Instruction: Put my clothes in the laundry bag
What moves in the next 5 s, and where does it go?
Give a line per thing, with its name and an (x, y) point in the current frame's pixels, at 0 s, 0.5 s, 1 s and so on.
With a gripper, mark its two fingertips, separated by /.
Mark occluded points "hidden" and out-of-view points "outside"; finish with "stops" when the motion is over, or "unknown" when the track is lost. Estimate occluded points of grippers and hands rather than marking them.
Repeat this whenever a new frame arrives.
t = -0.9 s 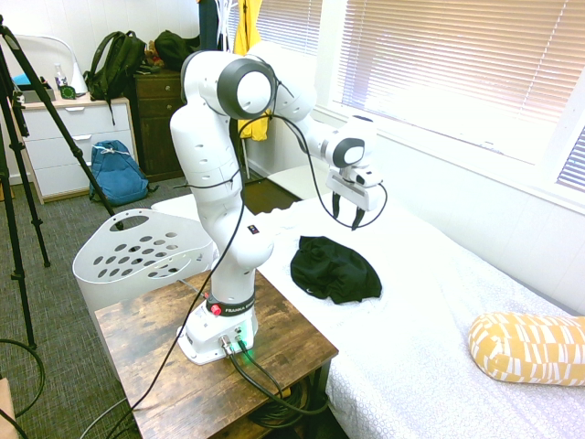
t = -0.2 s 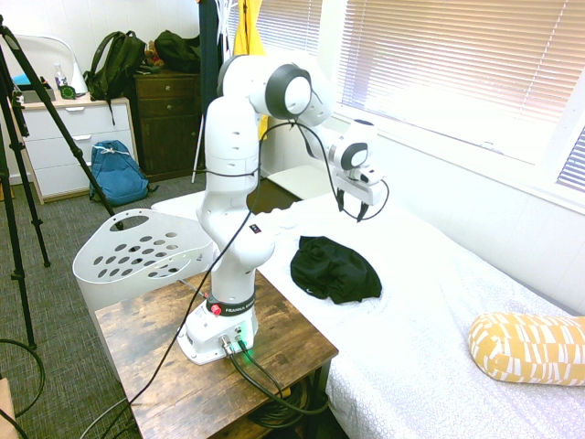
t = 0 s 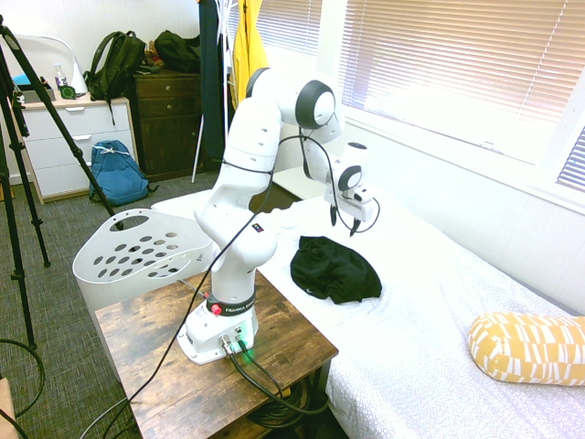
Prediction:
black shorts: (335, 270) (335, 270) (335, 270) (335, 271) (336, 272) (336, 243) (336, 215) (308, 178) (229, 168) (176, 213) (166, 241)
gripper: (353, 235)/(337, 225) (348, 275)/(331, 268) (348, 287)/(332, 279) (346, 287)/(336, 283) (344, 286)/(341, 285) (349, 269)/(348, 268) (354, 208)/(353, 208) (321, 117)/(320, 117) (242, 109)/(241, 109) (178, 145)/(176, 145) (172, 186)/(170, 186)

